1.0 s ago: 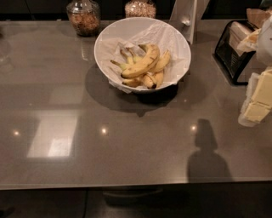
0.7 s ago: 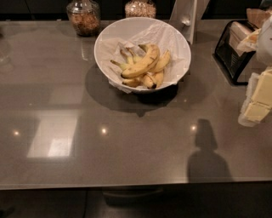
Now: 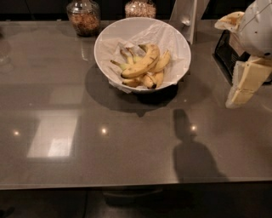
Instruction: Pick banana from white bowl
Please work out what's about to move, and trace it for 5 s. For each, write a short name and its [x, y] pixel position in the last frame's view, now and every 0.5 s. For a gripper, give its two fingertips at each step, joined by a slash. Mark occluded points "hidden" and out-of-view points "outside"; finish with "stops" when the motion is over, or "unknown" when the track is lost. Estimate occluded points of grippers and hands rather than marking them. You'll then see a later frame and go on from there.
robot gripper: [215, 26]/[230, 106] [188, 10]/[215, 91] [164, 6]/[204, 84] [162, 7]/[203, 83] [151, 13]/[193, 80] [134, 22]/[180, 75] [132, 32]/[173, 70] [138, 41]/[170, 67] [139, 46]/[167, 67] [138, 49]/[165, 69] [140, 52]/[163, 69]

